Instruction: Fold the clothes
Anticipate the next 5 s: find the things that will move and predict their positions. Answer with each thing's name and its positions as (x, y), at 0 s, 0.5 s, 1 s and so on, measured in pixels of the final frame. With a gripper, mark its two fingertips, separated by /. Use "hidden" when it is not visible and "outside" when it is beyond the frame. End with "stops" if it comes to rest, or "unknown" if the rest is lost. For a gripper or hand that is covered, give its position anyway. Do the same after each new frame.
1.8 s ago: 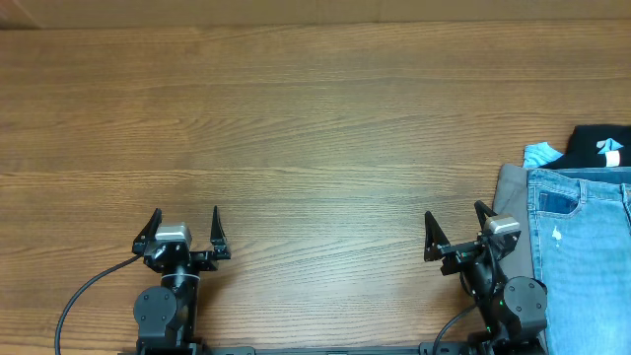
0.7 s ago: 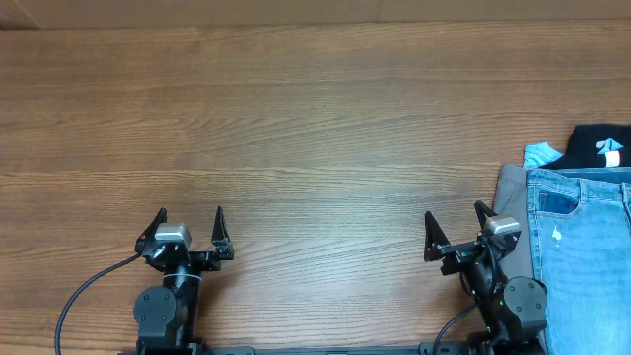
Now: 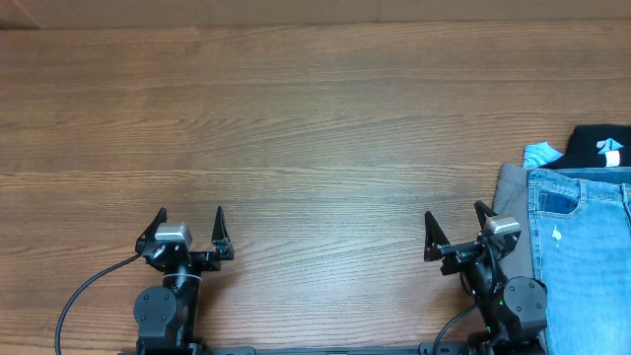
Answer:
robot's left gripper: (165, 209)/(218, 208) (165, 209)/(218, 207) (166, 209)/(218, 207) (175, 201)/(226, 206) (163, 185)/(221, 186) (176, 156)/(230, 150) (202, 173)/(249, 162) (206, 173)/(252, 162) stops
robot's right gripper: (428, 213)/(476, 203) (428, 213)/(476, 203) (426, 214)/(474, 203) (418, 219)/(463, 198) (414, 181)/(458, 180) (427, 140)/(474, 155) (523, 145)/(555, 180) (532, 163)/(557, 191) (527, 173)/(550, 202) (562, 189)/(564, 192) (602, 148)/(604, 151)

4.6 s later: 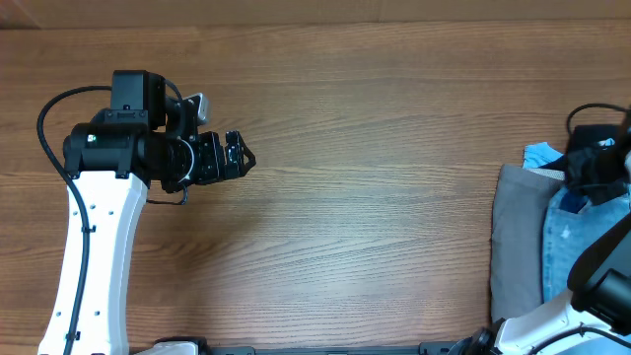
light blue jeans: (591, 256) (598, 254) (605, 252) (591, 220) (563, 167) (474, 164) (383, 214) (367, 217) (367, 217) (357, 216) (258, 212)
robot's left gripper: (207, 172)/(253, 160) (207, 170)/(253, 158) (211, 171)/(256, 159) (200, 112)/(250, 111) (165, 71)/(228, 84) (155, 69)/(221, 81) (122, 85)/(197, 94) (130, 121)/(194, 116) (119, 152)/(164, 135) (171, 147)/(174, 145) (14, 166)/(18, 160)
robot's right gripper: (570, 184)/(571, 187) (621, 133)/(623, 136) outside outside outside outside outside outside (470, 28)/(529, 44) (469, 40)/(528, 55) (452, 43)/(509, 61)

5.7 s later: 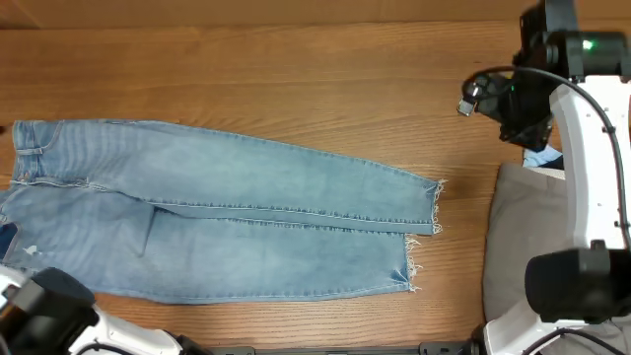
light blue jeans: (194, 212) (194, 212) (195, 211) (207, 206) (228, 200) (232, 199) (232, 199) (230, 198) (222, 189) (213, 178) (211, 176)
robot's left gripper: outside/(1, 126) (34, 118)/(83, 98) (36, 118)/(86, 99) (36, 118)/(86, 99) (25, 124)/(79, 104) (18, 168)/(68, 140) (49, 146)/(83, 127) (59, 135)/(93, 116) (60, 70)/(62, 69) (31, 89)/(62, 69) outside
robot's right gripper: (461, 115)/(510, 140) (424, 187)/(457, 206) (413, 192)/(424, 198) (457, 33)/(467, 36) (447, 100)/(487, 121) (443, 145)/(485, 169) (417, 149)/(461, 166) (409, 150)/(452, 164) (409, 149)/(451, 165) (424, 152)/(468, 174) (427, 237)/(462, 261)

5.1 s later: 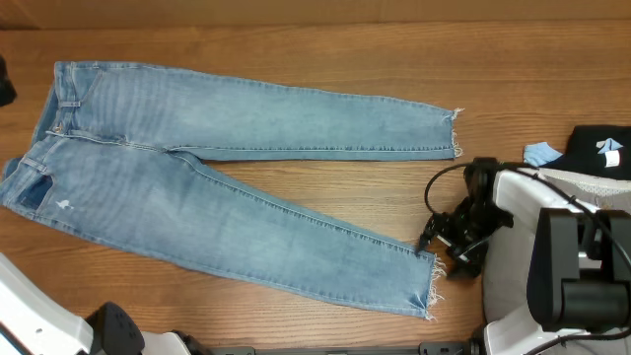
light blue jeans: (211, 176) (227, 169) (243, 162) (243, 162) (243, 162) (240, 164) (237, 165) (238, 166) (241, 165) (266, 173) (280, 181)
robot's left gripper: outside outside/(23, 91) (13, 173)/(60, 147) (56, 240)/(88, 210) (64, 243)/(84, 220) (64, 243)/(71, 232) (61, 254)/(74, 231) (66, 258)/(75, 244) (75, 249)/(76, 249) (9, 245)/(9, 245) (5, 259)/(5, 259)
robot's right gripper: (417, 254)/(447, 275) (439, 234)/(440, 234) (471, 183)/(500, 207) (458, 188)/(487, 209) (451, 189)/(481, 209) (458, 211)/(486, 237) (463, 226)/(465, 228) (471, 219)/(471, 219) (480, 205)/(480, 205) (523, 171)/(523, 172) (520, 121)/(521, 121)

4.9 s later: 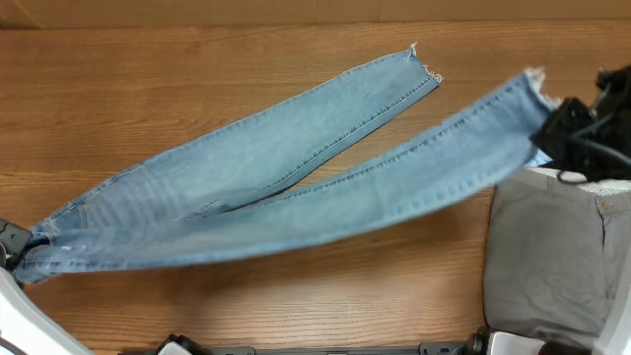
light blue jeans: (290, 181) (239, 179) (231, 175) (229, 173) (227, 172) (227, 171) (228, 171) (228, 171) (235, 165) stops
robot's left gripper: outside/(0, 257) (16, 250)/(16, 250) (25, 228)/(26, 227) (37, 213)/(39, 211) (38, 215)/(41, 212) (25, 230)/(43, 212) (42, 221)/(63, 202) (71, 210)/(89, 192) (71, 210)/(90, 191) (75, 222)/(94, 203) (77, 222)/(97, 203)
robot's right gripper: (535, 133)/(536, 133) (468, 102)/(468, 103) (442, 90)/(442, 90) (441, 101)/(441, 101) (426, 85)/(426, 85) (404, 49)/(410, 80) (443, 78)/(454, 90) (421, 94)/(421, 94) (429, 47)/(430, 48) (436, 55)/(464, 69) (413, 69)/(428, 75)

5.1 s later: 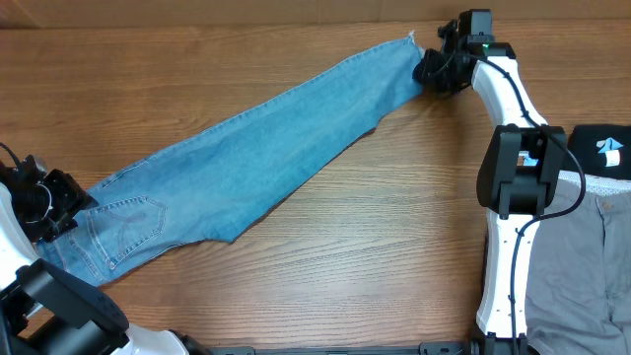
light blue jeans: (234, 165) (267, 185) (269, 186) (269, 186) (269, 186) (269, 186) (269, 186) (269, 186) (271, 182) stops
robot's left gripper: (77, 222)/(97, 203) (77, 220)/(96, 201) (42, 209)/(72, 185) (79, 222)/(86, 216) (80, 225)/(88, 217) (79, 226)/(88, 217) (79, 226)/(89, 217) (80, 226)/(90, 217) (80, 226)/(90, 217) (79, 228)/(89, 217) (71, 222)/(84, 209)
robot's right gripper: (417, 79)/(419, 80) (480, 128)/(494, 138) (477, 88)/(504, 104) (469, 76)/(493, 90) (468, 92)/(490, 104) (469, 104)/(484, 111) (462, 109)/(475, 115) (467, 112)/(477, 116) (474, 103)/(474, 103) (478, 67)/(491, 72) (482, 107)/(506, 121)

